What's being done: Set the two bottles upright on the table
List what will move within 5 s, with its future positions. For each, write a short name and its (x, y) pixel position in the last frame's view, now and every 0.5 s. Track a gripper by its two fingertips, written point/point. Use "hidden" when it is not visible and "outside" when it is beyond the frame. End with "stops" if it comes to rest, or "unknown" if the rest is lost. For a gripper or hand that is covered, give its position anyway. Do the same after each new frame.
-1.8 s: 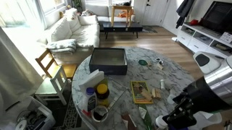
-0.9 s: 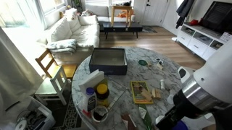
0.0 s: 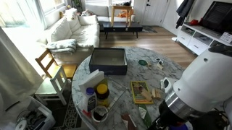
brown sauce bottle with red cap: (130, 123) (130, 123) (130, 123) (130, 123) (130, 124) (130, 124) (130, 125) (131, 125) (132, 125) (135, 125) (137, 124)
gripper: (160, 121)/outside outside outside outside outside outside outside outside outside outside (152, 123)/(151, 129)

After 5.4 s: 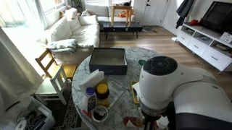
gripper: (149, 119)/(148, 126) (144, 116)/(144, 123) (140, 113)/(139, 120) (141, 113)/(142, 119) (142, 111)/(143, 118) (141, 113)/(142, 120) (140, 108)/(142, 121) (147, 99)/(142, 119) (167, 104)/(156, 122) (172, 104)/(160, 120) (175, 109)/(162, 120)

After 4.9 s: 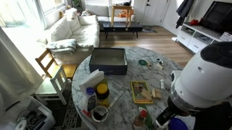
white pill bottle: (160, 123) (160, 123) (160, 123) (160, 123) (160, 122) (162, 114) (163, 99) (160, 88) (159, 82) (157, 81) hidden
gripper: (175, 108)/(162, 120) (170, 109)/(158, 118) (168, 111)/(156, 120) (169, 114)/(158, 122) (165, 115)/(158, 119) (168, 107)/(161, 111) (169, 99)/(162, 103) (169, 80)/(162, 81) (164, 76)/(158, 76) (160, 78)/(153, 78) (161, 80)/(149, 81)

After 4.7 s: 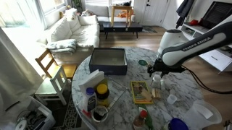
green bottle with red cap: (146, 117) (146, 117) (146, 117) (146, 117) (146, 117) (146, 117) (147, 116) (151, 109) (151, 104) (149, 101) (148, 101)
yellow book: (141, 92) (141, 92) (141, 92) (141, 92) (141, 92) (141, 92) (141, 92) (140, 88) stops
flat wooden block: (146, 95) (146, 95) (146, 95) (146, 95) (146, 95) (146, 95) hidden (145, 87) stops
gripper: (161, 77)/(151, 76) (162, 86)/(149, 87) (160, 102)/(148, 103) (158, 103)/(146, 103) (153, 105)/(140, 106) (150, 109)/(139, 109) (147, 111)/(140, 111) (152, 103)/(146, 103) (151, 95)/(145, 95) (152, 92)/(140, 90) (154, 94)/(141, 92)

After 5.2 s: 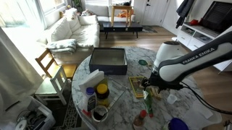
gripper: (158, 93)/(145, 90) (157, 93)/(145, 91) (158, 98)/(145, 96) (156, 102)/(143, 101) (152, 106)/(145, 106) (155, 109)/(144, 109) (152, 113)/(147, 113) (152, 111)/(148, 110) (154, 106)/(150, 105) (155, 109)/(151, 107) (157, 108)/(152, 106)

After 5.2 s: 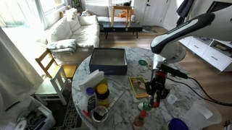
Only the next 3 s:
green bottle with red cap: (147, 106) (147, 105) (145, 103) (144, 102) stops
gripper: (158, 106)/(153, 105) (156, 104)/(151, 102) (153, 100)/(147, 98) (150, 95)/(144, 93) (152, 97)/(140, 93) (152, 87)/(138, 83) (154, 81)/(139, 81)

